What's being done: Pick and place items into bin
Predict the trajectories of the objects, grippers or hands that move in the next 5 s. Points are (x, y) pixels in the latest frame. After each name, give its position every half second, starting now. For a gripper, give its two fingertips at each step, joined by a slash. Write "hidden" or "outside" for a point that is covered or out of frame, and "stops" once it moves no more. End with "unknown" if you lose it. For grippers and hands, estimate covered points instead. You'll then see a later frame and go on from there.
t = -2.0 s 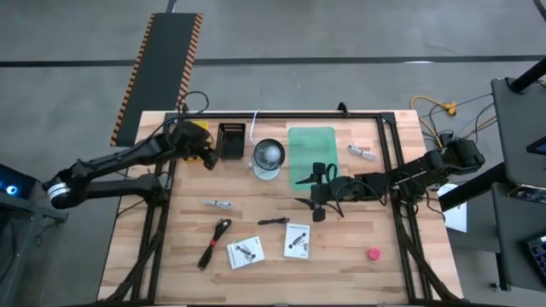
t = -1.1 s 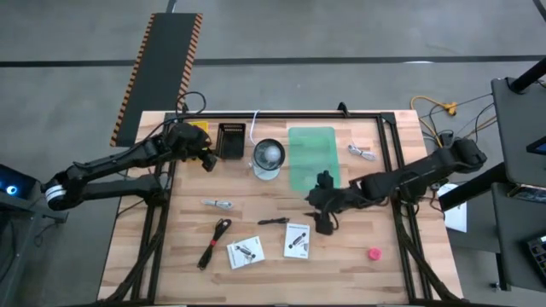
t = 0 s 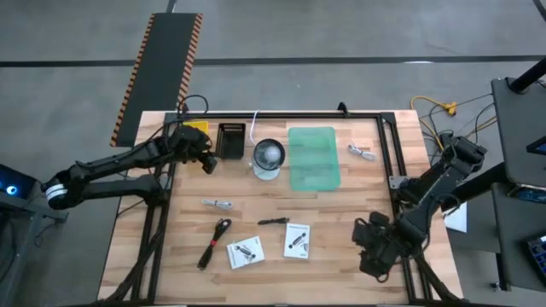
pink cylindrical cap: hidden hidden hidden hidden hidden (374, 254) (374, 254) (346, 234) (329, 232) (315, 224) (310, 212)
robot's left gripper: (212, 146)/(217, 152) (211, 147)/(216, 153) (211, 147)/(217, 153) (211, 147)/(217, 153) (212, 147)/(217, 153) (212, 147)/(217, 152) (212, 147)/(217, 152) (211, 147)/(217, 153) (213, 145)/(218, 150) (215, 143)/(220, 149) (234, 162)/(231, 171)
robot's right gripper: (361, 253)/(363, 241) (371, 251)/(376, 239) (371, 254)/(376, 242) (373, 258)/(376, 246) (371, 259)/(374, 247) (372, 257)/(375, 245) (373, 254)/(375, 246) (354, 247)/(355, 239) (325, 231)/(327, 223) (309, 233)/(309, 225) (309, 216)/(309, 207)

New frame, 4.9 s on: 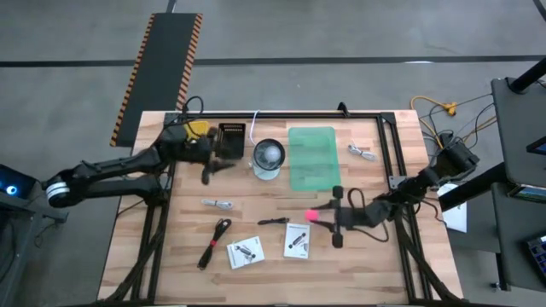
pink cylindrical cap: (311, 215) (303, 199) stops
robot's left gripper: (236, 153)/(235, 162) (237, 165)/(233, 175) (253, 164)/(247, 179) (278, 177)/(272, 191) (281, 173)/(276, 189) (284, 183)/(282, 198) (286, 185)/(284, 199) (298, 187)/(297, 201) stops
robot's right gripper: (309, 219)/(309, 211) (301, 203)/(302, 195) stops

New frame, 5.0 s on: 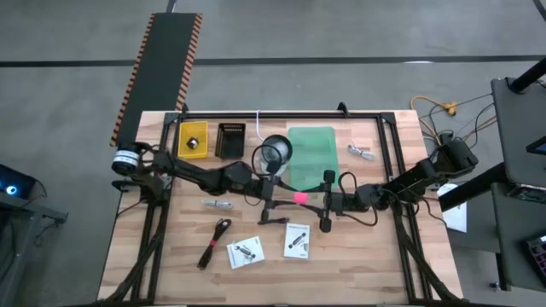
pink cylindrical cap: (300, 198) (282, 201) (253, 182) (232, 164) (217, 152) hidden hidden hidden hidden hidden hidden
robot's left gripper: (297, 190)/(296, 199) (279, 193)/(277, 202) (248, 176)/(248, 185) (226, 160)/(229, 167) (212, 150)/(216, 156) (193, 141)/(200, 145) (190, 143)/(196, 147) (191, 144)/(196, 148) (192, 146)/(197, 151) (190, 141)/(198, 148) (217, 140)/(224, 149)

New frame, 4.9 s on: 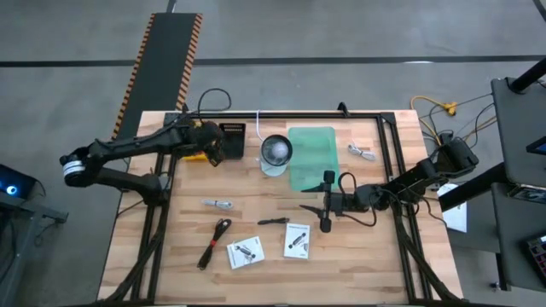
bundled white cable: (218, 204) (218, 204) (218, 204) (218, 204) (218, 204) (218, 204) (226, 202) (239, 199) (252, 196) (270, 196) (288, 197)
robot's left gripper: (208, 136)/(215, 144) (236, 169)/(237, 180) (239, 193)/(237, 205) (235, 199)/(233, 210) (218, 199)/(219, 210) (215, 197)/(215, 208) (214, 201)/(214, 205) (221, 201)/(221, 202) (249, 196)/(249, 197) (270, 196)/(270, 197) (290, 196)/(290, 196)

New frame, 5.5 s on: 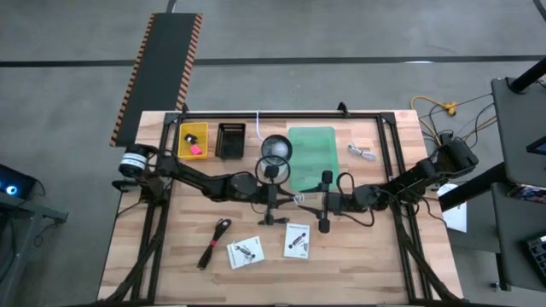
bundled white cable: (298, 199) (298, 199) (297, 200) (299, 193) (303, 183) (312, 174) (319, 171) (320, 169) hidden hidden hidden
robot's left gripper: (296, 196)/(296, 197) (297, 196)/(297, 197) (296, 197)/(296, 197) (295, 193)/(295, 201) (283, 190)/(282, 202) (275, 189)/(274, 201) (274, 190)/(274, 202) (271, 188)/(271, 199) stops
robot's right gripper: (297, 205)/(298, 193) (296, 205)/(296, 193) (295, 201)/(295, 197) (296, 196)/(296, 194) (299, 183)/(300, 181) (309, 172)/(310, 170) (316, 175)/(317, 173) (319, 167)/(320, 165) (314, 167)/(315, 163) stops

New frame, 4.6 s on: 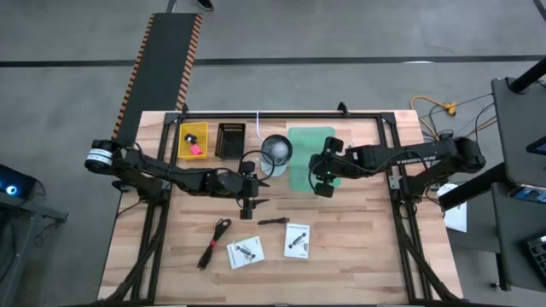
robot's right gripper: (314, 169)/(316, 164) (314, 169)/(317, 159) (331, 157)/(337, 147) (353, 145)/(359, 137) (360, 147)/(367, 140) (360, 156)/(366, 149) (356, 153)/(363, 147) (354, 155)/(359, 147) (356, 154)/(359, 149) (363, 157)/(363, 157) (363, 157)/(363, 157)

